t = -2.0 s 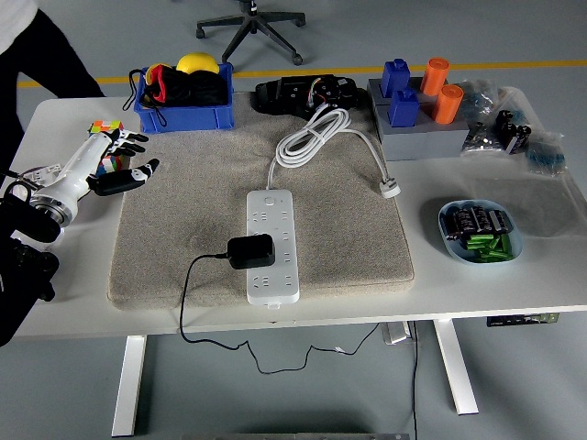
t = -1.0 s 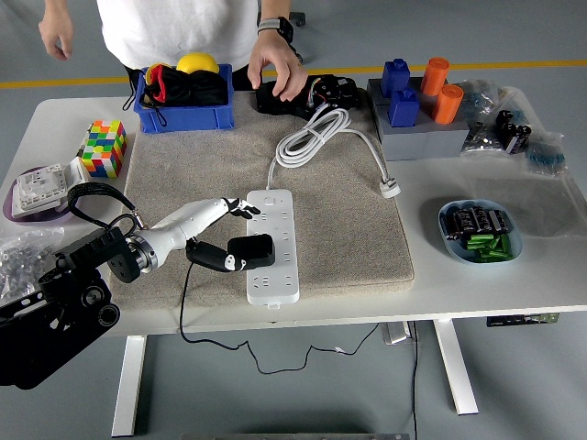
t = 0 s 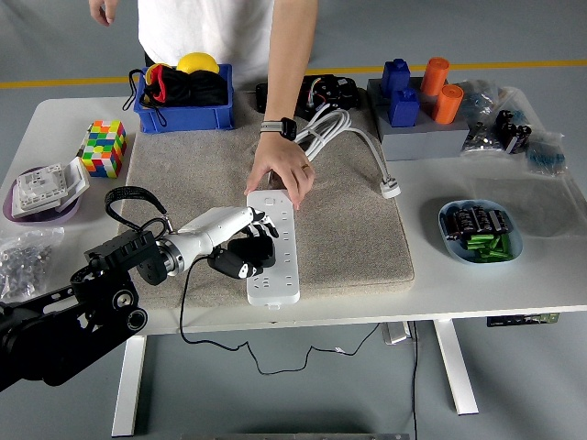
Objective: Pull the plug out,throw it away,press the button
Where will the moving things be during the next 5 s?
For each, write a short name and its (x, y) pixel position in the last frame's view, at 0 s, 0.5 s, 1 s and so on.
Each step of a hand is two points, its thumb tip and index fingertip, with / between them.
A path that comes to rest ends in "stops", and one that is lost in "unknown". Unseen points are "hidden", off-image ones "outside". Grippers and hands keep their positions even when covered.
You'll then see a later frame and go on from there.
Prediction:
black power adapter plug: (250, 251) (252, 250) (252, 247) (244, 231) (223, 214) (210, 217) (204, 217) (196, 218) (196, 218) (196, 218) hidden
white and black robot hand: (260, 270)/(277, 236) (263, 268)/(275, 235) (263, 263)/(274, 230) (255, 247)/(265, 214) (236, 228)/(243, 195) (225, 230)/(229, 197) (218, 229)/(223, 195) (214, 230)/(220, 184) (240, 210)/(249, 166) (258, 205)/(269, 184) (269, 212)/(280, 194)
human hand on the left: (110, 22)/(106, 25) (108, 23)/(105, 27) (113, 23)/(110, 27) (116, 24)/(112, 27) (115, 25)/(112, 28) (115, 26)/(112, 29) (114, 27)/(112, 30) (114, 27)/(111, 30) (117, 28)/(114, 32) stops
human hand with wristwatch on the right: (246, 193)/(296, 207) (246, 194)/(296, 207) (249, 193)/(292, 209) (253, 190)/(290, 209) (251, 189)/(294, 207) (253, 189)/(295, 207) (260, 188)/(295, 207) stops

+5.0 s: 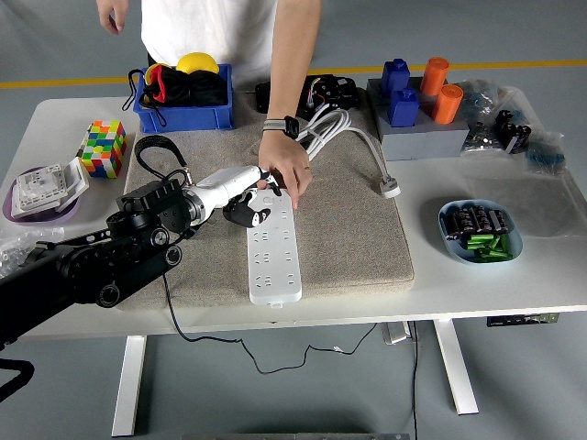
white and black robot hand: (269, 212)/(280, 194) (265, 211)/(276, 195) (259, 213)/(269, 198) (260, 213)/(269, 199) (261, 209)/(271, 196) (253, 189)/(262, 175) (213, 164)/(218, 146) (149, 156)/(145, 129) (125, 150)/(115, 124) (132, 151)/(118, 137) (142, 158)/(131, 134)
human hand on the left: (120, 29)/(117, 33) (121, 31)/(118, 35) (120, 31)/(117, 35) (121, 32)/(118, 36) (123, 34)/(120, 38) (127, 32)/(125, 36) (133, 27)/(130, 31) outside outside outside outside

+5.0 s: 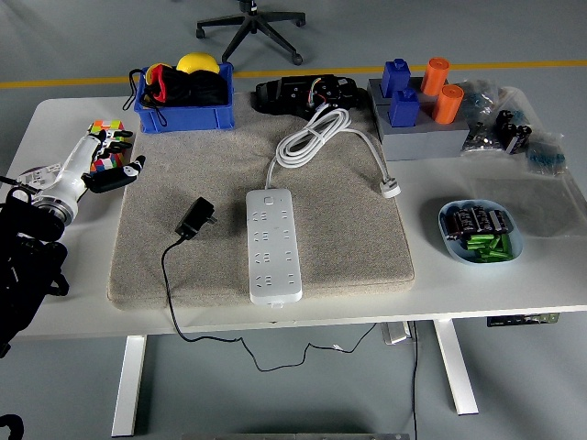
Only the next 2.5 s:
white and black robot hand: (142, 158)/(131, 134) (137, 152)/(126, 128) (138, 163)/(129, 139) (138, 163)/(129, 139) (139, 163)/(130, 140) (141, 169)/(133, 146)

